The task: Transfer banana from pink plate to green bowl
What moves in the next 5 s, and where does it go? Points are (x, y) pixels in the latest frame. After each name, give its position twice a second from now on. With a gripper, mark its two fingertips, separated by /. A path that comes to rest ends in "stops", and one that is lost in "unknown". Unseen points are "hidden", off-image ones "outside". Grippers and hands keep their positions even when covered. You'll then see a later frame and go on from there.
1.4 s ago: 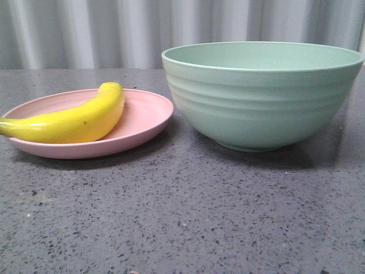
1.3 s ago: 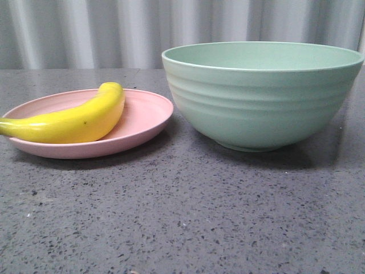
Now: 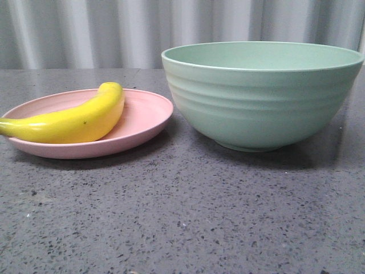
yellow banana: (75, 119) (75, 119) (75, 119) (75, 119) (75, 119) (75, 119) (75, 119) (76, 118) (80, 108) (102, 48) (126, 21)
left black gripper: outside outside outside outside outside (42, 30)/(22, 27) (80, 86)/(47, 77) (108, 135)/(73, 119) (109, 124)/(80, 109) (140, 58)/(113, 44) (172, 26)/(144, 14)

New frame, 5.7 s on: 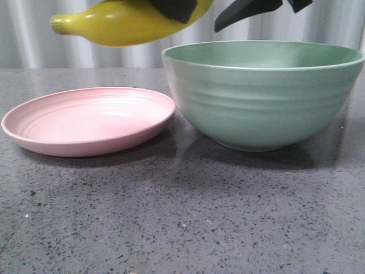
yellow banana: (136, 19) (135, 26) (145, 14) (251, 29) (277, 63) (266, 71) stops
left black gripper: (186, 23)/(157, 11) (183, 29)/(155, 16) (193, 13)/(161, 3) outside outside outside outside outside outside outside outside
right black gripper: (216, 30)/(296, 12) (202, 26)/(291, 15) (208, 19)/(297, 13) outside outside outside outside outside outside outside outside

